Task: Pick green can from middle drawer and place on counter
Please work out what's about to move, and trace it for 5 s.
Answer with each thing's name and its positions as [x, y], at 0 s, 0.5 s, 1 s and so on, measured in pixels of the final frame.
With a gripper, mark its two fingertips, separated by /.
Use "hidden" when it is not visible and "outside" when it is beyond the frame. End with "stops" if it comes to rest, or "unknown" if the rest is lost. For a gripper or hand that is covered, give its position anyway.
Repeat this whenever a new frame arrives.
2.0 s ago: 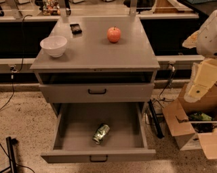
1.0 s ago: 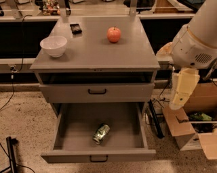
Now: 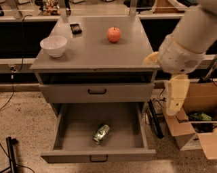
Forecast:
robot gripper: [142, 64]/[171, 114] [124, 90]/[167, 133] [120, 94]/[163, 134] [116, 94]/[157, 131] [114, 96]/[153, 131] [112, 99]/[149, 131] [106, 103]/[141, 131] [102, 101]/[136, 129] [96, 105]/[130, 130] [90, 111]/[121, 135] [84, 115]/[114, 137]

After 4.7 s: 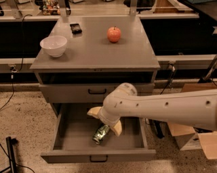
green can: [101, 133] [101, 133] [101, 133] [101, 133] [101, 133] [101, 133] [101, 133] [101, 133] [101, 133] [99, 130] [97, 124]
robot gripper: [87, 114]/[118, 136] [83, 116]/[112, 137] [82, 119]/[110, 138] [85, 122]/[112, 140] [92, 127]/[117, 145] [92, 128]/[115, 143] [92, 129]/[113, 142] [92, 130]/[111, 141] [94, 130]/[106, 139] [92, 126]/[105, 135] [90, 118]/[103, 128]

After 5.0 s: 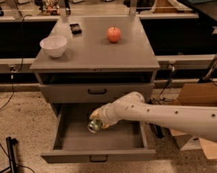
green can: [97, 124] [98, 112] [100, 101] [101, 92] [100, 89] [104, 76] [108, 64] [113, 56] [121, 56] [125, 56] [124, 56]
robot gripper: [90, 118]/[103, 128] [90, 108]/[105, 117] [91, 97]/[107, 105] [91, 89]/[108, 96] [90, 86]/[107, 92] [94, 75]/[112, 80] [98, 63]/[117, 67] [104, 56]/[122, 59] [112, 55]/[129, 60] [117, 55]/[134, 60] [116, 54]/[133, 60]

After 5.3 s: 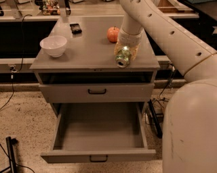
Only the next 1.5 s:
robot gripper: [115, 54]/[133, 59] [107, 51]/[143, 60] [107, 46]/[147, 58] [111, 36]/[150, 56]

